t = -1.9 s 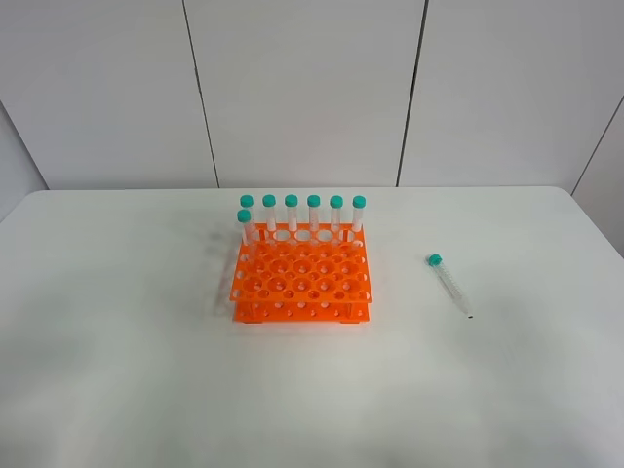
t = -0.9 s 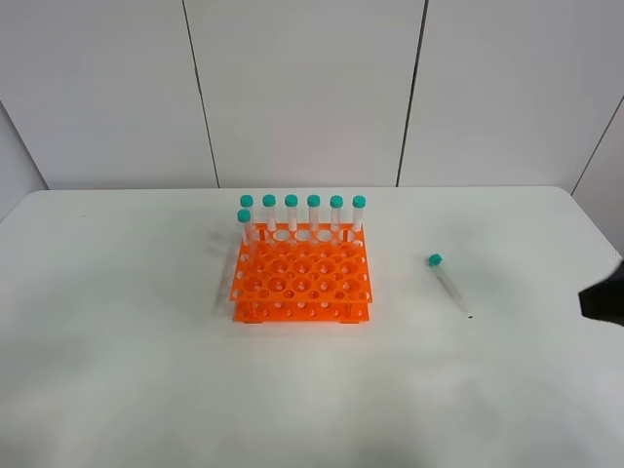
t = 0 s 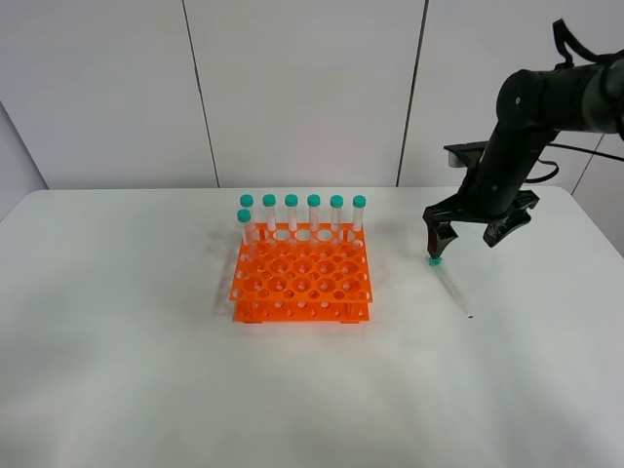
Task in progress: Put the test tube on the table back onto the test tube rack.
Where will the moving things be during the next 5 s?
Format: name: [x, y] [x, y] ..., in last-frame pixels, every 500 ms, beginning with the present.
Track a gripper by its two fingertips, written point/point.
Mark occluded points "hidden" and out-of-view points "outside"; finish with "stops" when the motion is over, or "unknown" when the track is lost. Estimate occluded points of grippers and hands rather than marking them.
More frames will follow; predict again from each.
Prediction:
clear test tube with teal cap: [449, 283] [449, 283] [449, 283] [449, 283] [449, 283] [474, 279] [515, 272] [528, 266] [426, 264] [328, 262] [336, 260]
right gripper: [434, 257]/[490, 246] [434, 278]/[488, 270] [430, 292]/[483, 283] [428, 296]/[482, 288] [439, 297]/[473, 292] [471, 295]/[488, 291] [511, 291]/[524, 286] [522, 287]/[533, 281] [424, 287]/[436, 279] [329, 286]/[343, 277] [337, 284]/[351, 276]

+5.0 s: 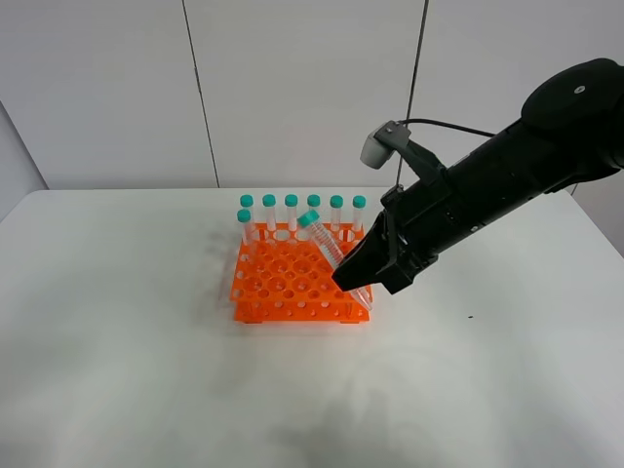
clear test tube with teal cap: [336, 260] [336, 255] [336, 250] [336, 247] [336, 247] [335, 248] [337, 252] stops
left gripper: outside outside [152, 165]/[115, 184] [249, 172]/[217, 195] [306, 186]/[276, 211] [337, 200]/[305, 224] [342, 198]/[310, 222] [341, 198]/[310, 221] [333, 202]/[317, 214] stops
right gripper: [337, 284]/[351, 276] [337, 279]/[351, 270] [337, 273]/[351, 265] [337, 270]/[351, 262] [336, 270]/[350, 262] [335, 272]/[349, 264] [337, 275]/[351, 267] [336, 276]/[350, 268] [334, 276]/[349, 268] [333, 276]/[348, 268] [326, 281]/[366, 264]

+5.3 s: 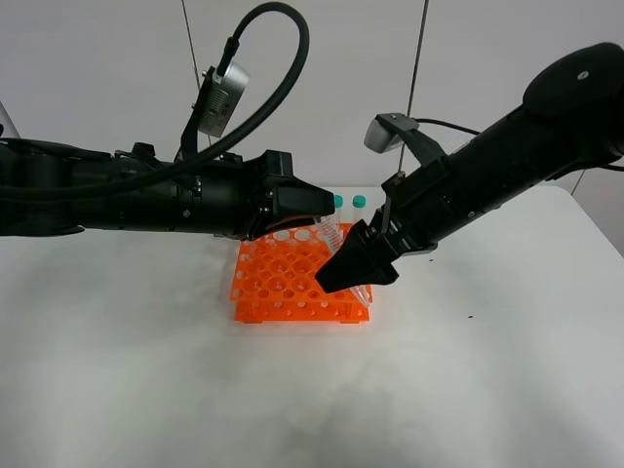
clear test tube with teal cap: [340, 254] [341, 254] [341, 254] [341, 254] [341, 254] [341, 254] [341, 254] [341, 254] [341, 239] [332, 210] [302, 184]
left gripper: [333, 203]/[321, 213] [333, 203]/[321, 213] [333, 203]/[321, 213] [333, 203]/[321, 213] [333, 203]/[321, 213] [333, 203]/[321, 213] [333, 203]/[321, 213] [333, 203]/[321, 213] [331, 185]/[318, 197] [319, 152]/[305, 167] [296, 146]/[286, 148]
right gripper: [321, 286]/[381, 261] [375, 232]/[437, 208] [426, 223]/[490, 207] [483, 226]/[548, 219] [492, 235]/[560, 232] [553, 320]/[621, 316] outside outside outside outside outside

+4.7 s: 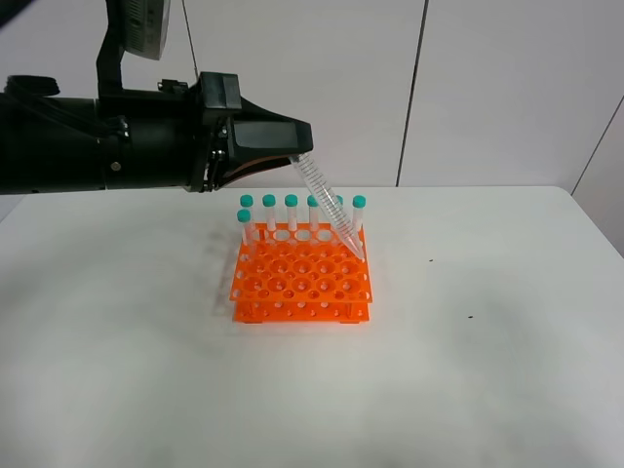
clear test tube with teal cap: [325, 197] [284, 174] [267, 174] [278, 198] [273, 205] [265, 213] [265, 215] [267, 217] [267, 224] [267, 232] [267, 233]
left gripper: [311, 137]/[297, 153] [284, 154]/[278, 144] [280, 181]/[276, 151] [303, 205]/[292, 174] [304, 201]/[288, 183] [294, 202]/[278, 189] [295, 200]/[277, 190] [295, 201]/[278, 191] [295, 211]/[277, 200] [294, 220]/[277, 209] [295, 221]/[277, 210]

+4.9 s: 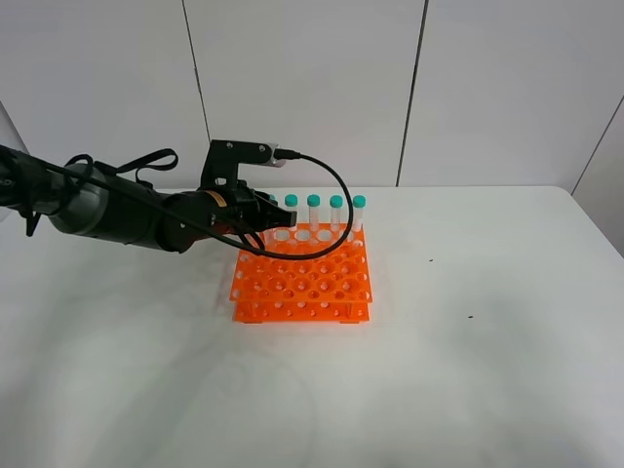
left gripper: [295, 219]/[277, 209] [295, 228]/[278, 215] [294, 224]/[274, 209] [281, 212]/[267, 193] [268, 199]/[260, 177] [226, 221]/[179, 216] [132, 235]/[79, 237] [96, 268]/[33, 270] outside outside outside

